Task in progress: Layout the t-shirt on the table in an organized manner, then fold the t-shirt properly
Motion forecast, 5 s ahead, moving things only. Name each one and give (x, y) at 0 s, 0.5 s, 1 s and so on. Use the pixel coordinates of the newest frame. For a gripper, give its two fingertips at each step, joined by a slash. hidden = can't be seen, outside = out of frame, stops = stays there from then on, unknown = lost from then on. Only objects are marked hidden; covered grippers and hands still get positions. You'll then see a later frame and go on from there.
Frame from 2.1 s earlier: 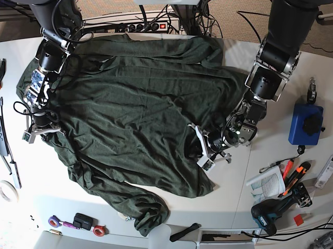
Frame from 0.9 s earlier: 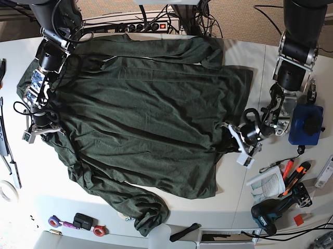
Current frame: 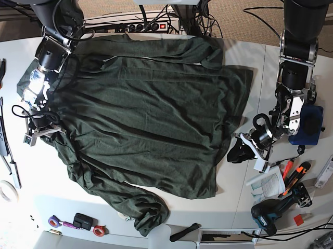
robot's left gripper: (233, 163)/(229, 162) (234, 164)/(230, 163) (259, 156)/(255, 154) (310, 146)/(302, 142) (315, 136)/(307, 133) (314, 135)/(306, 133) (314, 136)/(306, 133) (311, 131)/(303, 129) (279, 87)/(273, 86) (257, 69)/(249, 65) (227, 63)/(219, 59)
robot's right gripper: (55, 137)/(49, 134) (44, 151)/(37, 148) (39, 128)/(31, 127) (10, 86)/(3, 83) (20, 62)/(15, 56) (33, 58)/(31, 52) (46, 65)/(44, 59) (49, 60)/(49, 60) stops

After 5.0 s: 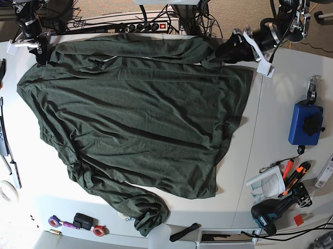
robot's left gripper: (227, 63)/(219, 59) (231, 66)/(223, 63) (229, 66)/(220, 63) (227, 69)/(218, 66) (224, 64)/(215, 61) (205, 63)/(201, 61) (213, 67)/(211, 67) (213, 65)/(211, 64) (213, 66)/(209, 64) (216, 67)/(213, 66) (224, 79)/(224, 79)
robot's right gripper: (50, 60)/(50, 60) (50, 60)/(50, 60) (50, 60)/(50, 60) (50, 60)/(50, 60) (50, 60)/(50, 60) (50, 60)/(50, 60) (50, 60)/(50, 60) (50, 60)/(50, 60) (50, 60)/(50, 60) (50, 60)/(50, 60) (57, 60)/(57, 60)

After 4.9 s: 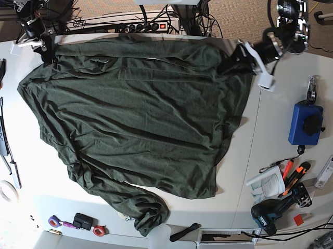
dark green long-sleeved t-shirt: (137, 120) (137, 124) (137, 128) (138, 131) stops
robot's left gripper: (221, 76)/(220, 76) (226, 84)/(225, 83) (224, 117)/(223, 117) (226, 147)/(225, 146) (229, 173)/(228, 172) (231, 187)/(231, 186) (212, 179)/(211, 178) (237, 149)/(237, 149) (235, 122)/(234, 122) (234, 109)/(233, 108) (238, 111)/(230, 106)
robot's right gripper: (55, 61)/(55, 60) (40, 61)/(40, 61) (35, 72)/(35, 72) (50, 79)/(50, 78) (53, 77)/(53, 77) stops

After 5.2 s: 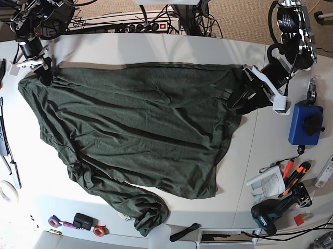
robot's left gripper: (240, 114)/(232, 109) (307, 127)/(299, 125) (319, 126)/(311, 125) (319, 126)/(311, 125) (317, 124)/(309, 123) (311, 112)/(302, 110) (264, 89)/(250, 88) (256, 82)/(241, 82) (236, 78)/(220, 77) (230, 82)/(230, 82) (243, 81)/(227, 78)
robot's right gripper: (53, 83)/(50, 80) (32, 78)/(30, 74) (32, 76)/(29, 70) (48, 88)/(44, 76) (50, 88)/(46, 76) (52, 78)/(52, 77) stops

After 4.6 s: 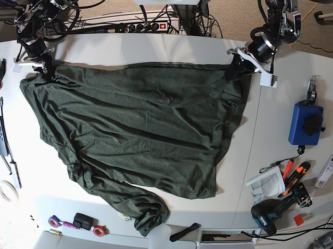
robot's left gripper: (230, 82)/(230, 81) (244, 81)/(229, 79) (258, 86)/(244, 86) (272, 86)/(258, 88) (267, 80)/(256, 83) (265, 80)/(254, 83) (247, 80)/(237, 81) (240, 81)/(239, 81) (240, 81)/(239, 81) (240, 81)/(239, 81) (240, 77)/(239, 77)

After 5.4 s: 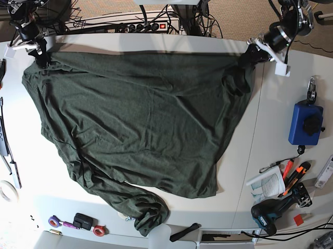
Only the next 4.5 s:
dark green long-sleeved t-shirt: (139, 124) (140, 119) (141, 121) (141, 131) (141, 136) (141, 140) stops
robot's left gripper: (244, 68)/(243, 68) (254, 58)/(253, 58) (256, 73)/(255, 73) (227, 93)/(227, 93) (239, 114)/(239, 113) (243, 118)/(242, 117) (243, 115)/(242, 115) (247, 116)/(239, 113) (296, 126)/(289, 125) (267, 118)/(264, 117)
robot's right gripper: (49, 64)/(49, 63) (46, 58)/(46, 57) (44, 74)/(44, 73) (40, 85)/(40, 85) (53, 94)/(52, 93) (46, 99)/(45, 99) (44, 99)/(43, 99) (46, 105)/(39, 99) (40, 107)/(33, 102) (44, 109)/(37, 106)

